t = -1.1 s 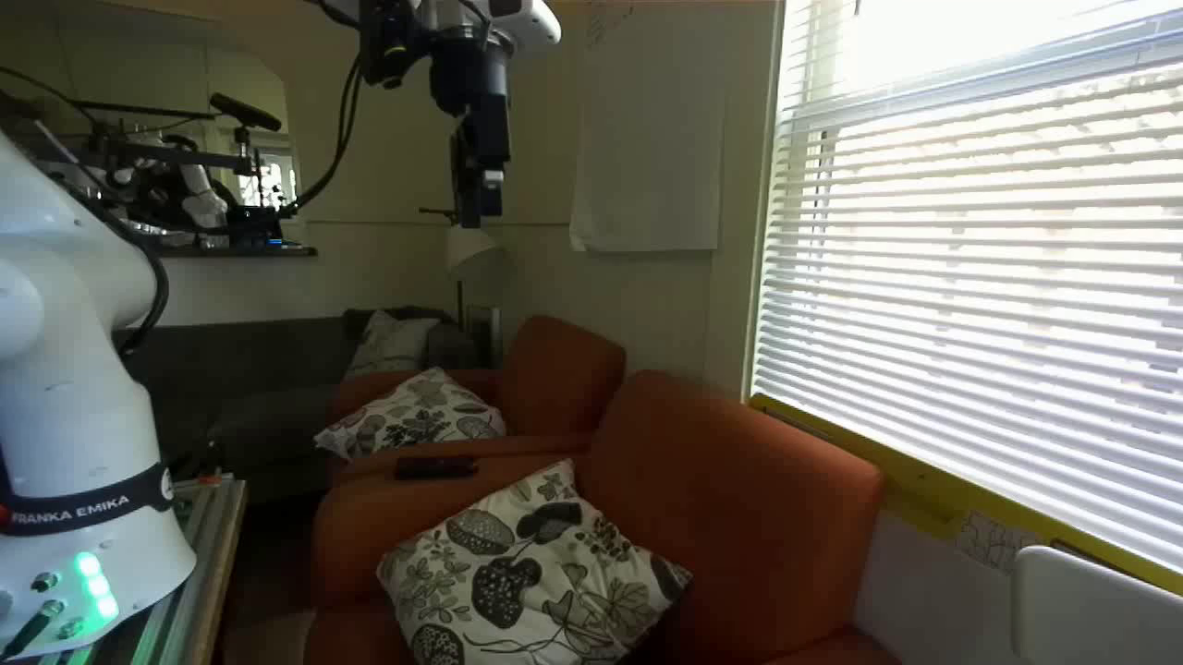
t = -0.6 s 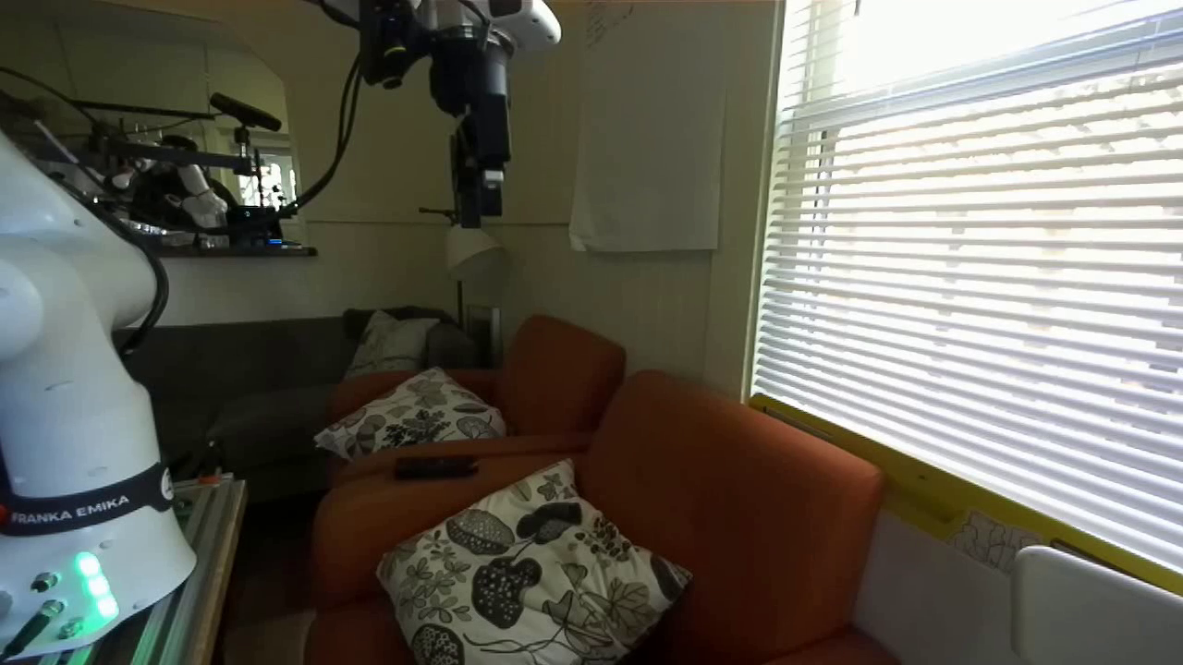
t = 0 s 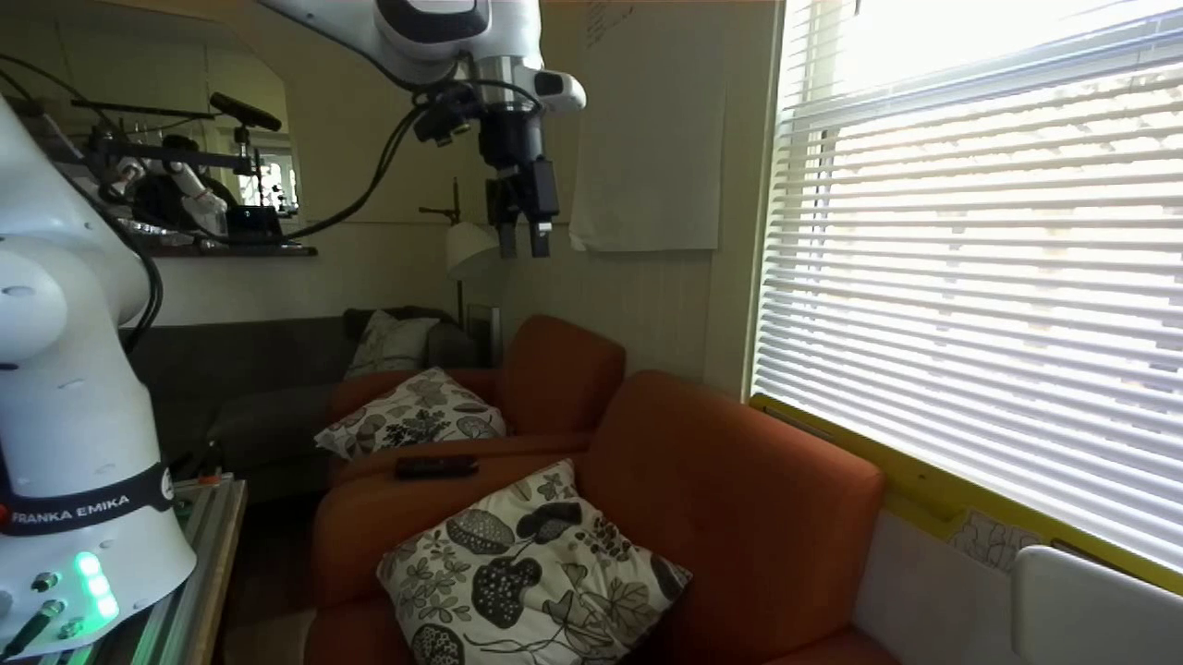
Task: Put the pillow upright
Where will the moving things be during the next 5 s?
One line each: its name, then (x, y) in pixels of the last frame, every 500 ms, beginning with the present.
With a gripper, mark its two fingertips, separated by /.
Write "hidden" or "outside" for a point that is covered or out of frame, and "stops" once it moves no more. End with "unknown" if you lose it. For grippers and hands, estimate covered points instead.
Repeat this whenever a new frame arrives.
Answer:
gripper: (544, 255)/(515, 258) (576, 311)/(546, 306) (604, 380)/(577, 368) (611, 437)/(597, 416) (612, 444)/(602, 422) (622, 487)/(624, 461) (643, 528)/(652, 501) (616, 564)/(626, 540) (633, 570)/(640, 539) (631, 584)/(637, 555) (633, 577)/(635, 565)

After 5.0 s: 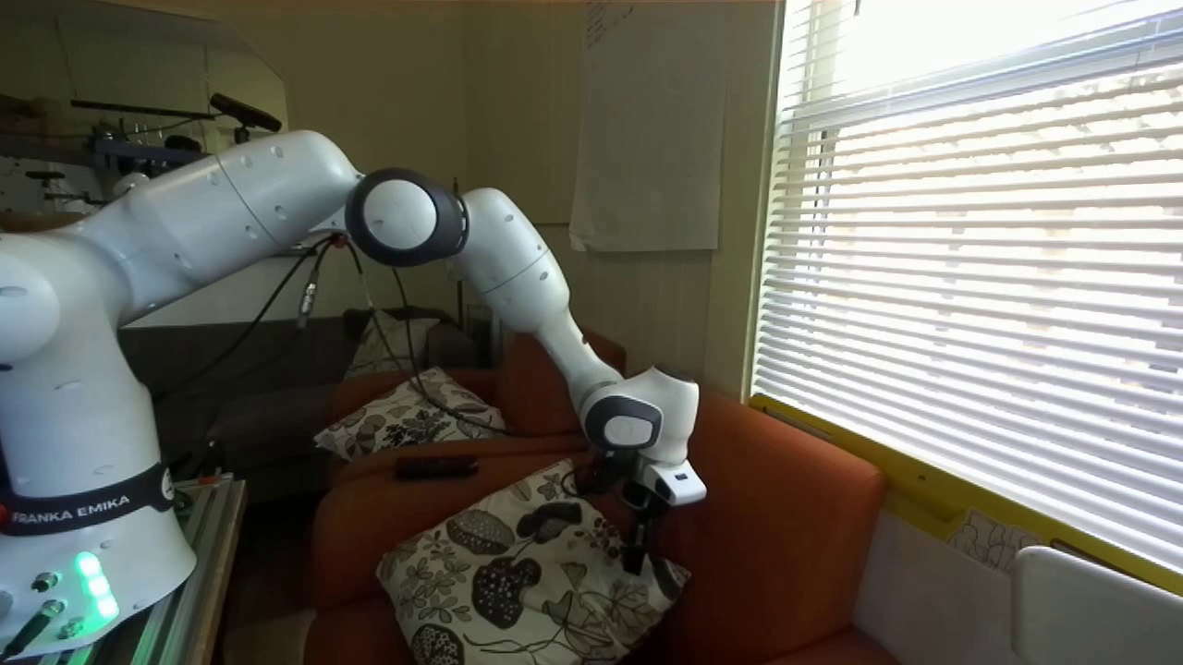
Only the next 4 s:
floral patterned pillow: (527, 576) (529, 576) (536, 571) (572, 554) (614, 530) (628, 527) (632, 535) stops
gripper: (633, 577)/(635, 565) (634, 561)/(634, 558) (641, 528)/(642, 525) (656, 474)/(657, 471) (670, 408)/(671, 404) (683, 400)/(684, 396) (693, 421)/(695, 417) (687, 449)/(697, 423) (654, 438)/(673, 392)

